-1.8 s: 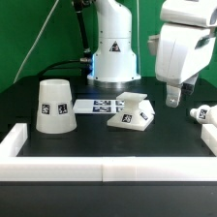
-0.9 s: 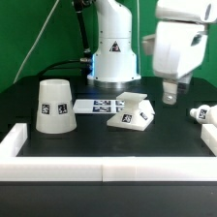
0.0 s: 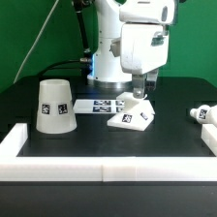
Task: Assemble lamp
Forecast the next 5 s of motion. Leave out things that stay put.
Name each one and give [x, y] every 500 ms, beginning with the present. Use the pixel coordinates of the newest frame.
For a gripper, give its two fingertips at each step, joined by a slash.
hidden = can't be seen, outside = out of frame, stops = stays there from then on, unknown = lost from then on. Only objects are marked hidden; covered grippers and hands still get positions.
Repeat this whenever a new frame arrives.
white lamp base: [131, 114] [131, 114] [131, 114] [131, 114] [131, 114] [131, 114] [132, 113] [133, 116] [140, 124] [147, 126] [163, 130]
gripper: [140, 96]/[149, 90] [130, 87]/[139, 82] [130, 88]/[139, 83] [127, 92]/[135, 86] [129, 99]/[137, 92] [128, 103]/[136, 96] [129, 102]/[135, 97] [129, 103]/[135, 97] [136, 111]/[143, 105] [140, 114]/[151, 108] [151, 117]/[174, 113]

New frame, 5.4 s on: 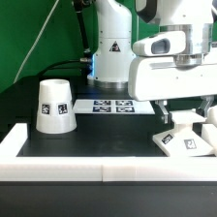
white lamp base: [183, 136] [188, 142] [193, 146] stops
gripper: [170, 121]/[196, 118] [175, 128]/[204, 125] [179, 132]/[209, 130] [176, 130]/[214, 126] [185, 98]/outside [215, 93]/outside outside outside outside [210, 100]/outside [211, 105]/outside

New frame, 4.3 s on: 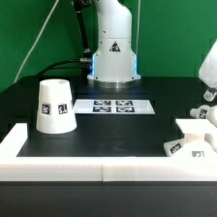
white lamp bulb: [211, 115] [211, 115] [211, 115] [211, 115] [211, 115] [210, 115] [205, 98] [198, 80] [196, 78] [195, 76] [193, 70]
gripper: [211, 99]/outside [211, 101]/outside [213, 109]/outside [212, 117]/outside [211, 121]/outside [212, 121]/outside [207, 101]/outside [195, 83]/[213, 78] [188, 73]/[208, 69] [186, 74]/[205, 72] [181, 56]/[201, 58]

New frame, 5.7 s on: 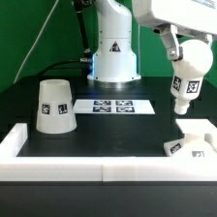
white lamp base: [195, 145] [195, 145] [195, 145] [193, 144] [190, 144] stops
white lamp bulb: [191, 73] [198, 77] [202, 82] [203, 88] [200, 93] [198, 95] [197, 95] [197, 95] [193, 94] stops
gripper: [178, 59]/[199, 63] [187, 64]/[207, 67] [192, 70]/[212, 73] [191, 75]/[210, 77] [188, 82]/[207, 83] [185, 83]/[205, 86] [183, 83]/[206, 86] [185, 72]/[209, 76] [176, 78]/[200, 80] [184, 81]/[208, 78] [183, 87]/[206, 81]

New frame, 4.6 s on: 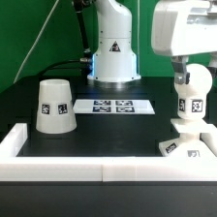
white lamp base: [190, 144] [190, 144] [190, 144] [191, 144] [194, 145] stops
white lamp bulb: [193, 93] [194, 93] [193, 93] [194, 94] [198, 94] [200, 95] [200, 95] [200, 95] [201, 96] stops
gripper: [184, 83]/[208, 78] [181, 88]/[205, 82] [183, 88]/[203, 83] [181, 88]/[206, 84] [180, 88]/[215, 86] [182, 87]/outside [182, 86]/[215, 88] [185, 86]/[215, 89] [184, 87]/outside [184, 88]/outside [190, 90]/outside

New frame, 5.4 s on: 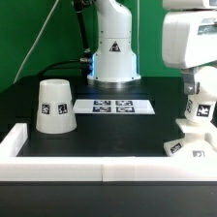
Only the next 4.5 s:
white lamp bulb: [203, 96] [201, 95] [199, 95] [197, 95] [198, 95] [199, 95] [199, 95] [199, 95] stops
gripper: [193, 92]/[213, 85] [198, 94]/[206, 85] [199, 95]/[201, 86] [198, 94]/[201, 87] [188, 93]/[208, 88] [186, 92]/[214, 89] [183, 91]/outside [181, 90]/outside [184, 89]/outside [189, 89]/[212, 95]

